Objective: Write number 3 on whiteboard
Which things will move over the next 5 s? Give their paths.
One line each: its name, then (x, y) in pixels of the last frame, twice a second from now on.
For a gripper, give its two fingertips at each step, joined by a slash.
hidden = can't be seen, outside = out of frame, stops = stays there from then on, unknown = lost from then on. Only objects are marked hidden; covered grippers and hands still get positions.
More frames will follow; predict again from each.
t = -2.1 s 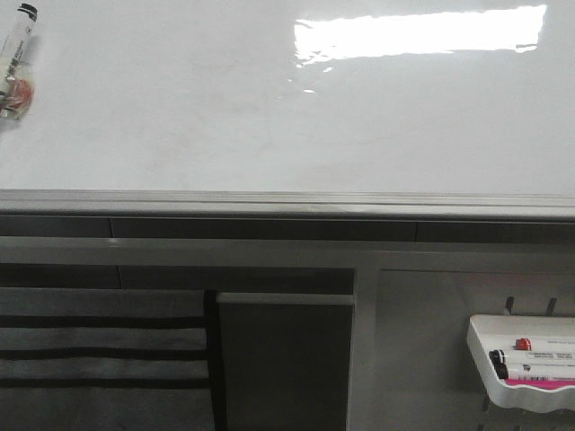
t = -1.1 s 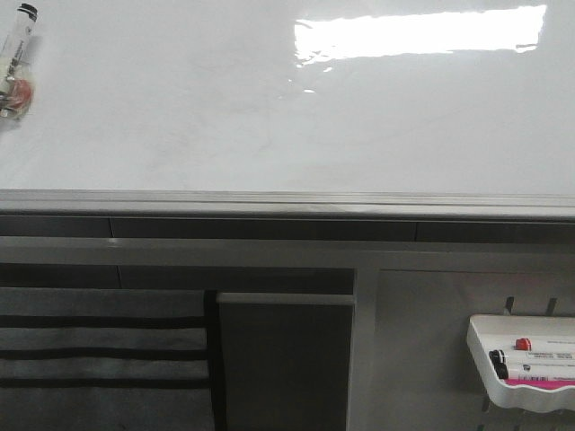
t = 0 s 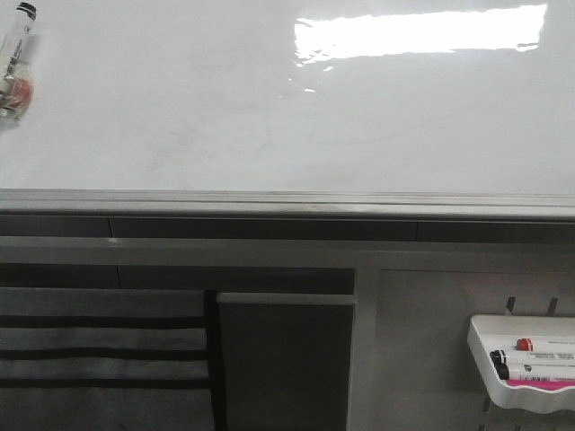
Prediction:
black marker with taped red magnet: (12, 68) (12, 68) (12, 68) (12, 68) (12, 68) (12, 68) (54, 60) (106, 49) (158, 38) (180, 33) (183, 29)
left gripper: outside outside outside outside (18, 135)/(4, 92) (20, 133)/(15, 96) (47, 135)/(43, 92) (79, 138)/(73, 87) (111, 141)/(104, 81) (130, 143)/(125, 78) (132, 139)/(127, 75)
right gripper: outside outside outside (573, 27)/(573, 11) (566, 27)/(573, 12) (564, 27)/(573, 13) (544, 33)/(555, 20) (518, 40)/(530, 29) (492, 47)/(505, 38) (299, 11)/(314, 3) (237, 0)/(254, 0)

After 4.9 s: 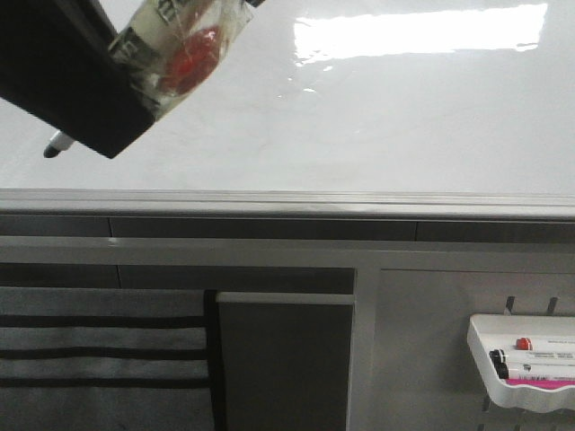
black marker with taped red magnet: (183, 30) (183, 29) (189, 29) (265, 31) (491, 19) (432, 33) (372, 33) (354, 46) (326, 66) (321, 20) (340, 16)
left gripper: (132, 139)/(127, 75) (134, 136)/(128, 74) (136, 131)/(132, 71) (141, 113)/(146, 61) outside outside outside outside outside outside (159, 87)/(166, 50)
right gripper: (238, 0)/(256, 0) (231, 0)/(247, 0) (238, 1)/(251, 0) (306, 4)/(318, 0) (518, 4)/(534, 5) (448, 13)/(470, 18) (378, 12)/(398, 19) (356, 26)/(376, 33) (328, 47)/(349, 52) (360, 0)/(377, 0) (385, 0)/(400, 0)

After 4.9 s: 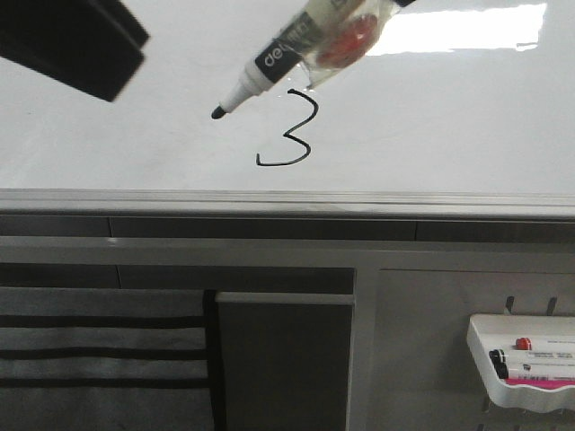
black marker with taped red magnet: (341, 17) (336, 13) (337, 13) (278, 17) (208, 24) (99, 47) (36, 62) stops
left gripper: (127, 81)/(137, 47) (287, 112)/(280, 65) (287, 99)/(285, 60) (233, 94)/(232, 59) (171, 94)/(173, 63) (83, 113)/(92, 86) (41, 124)/(47, 96) (57, 125)/(53, 89) outside outside outside
right gripper: (388, 0)/(402, 0) (375, 0)/(390, 0) (376, 0)/(392, 0) outside outside outside outside outside outside outside outside

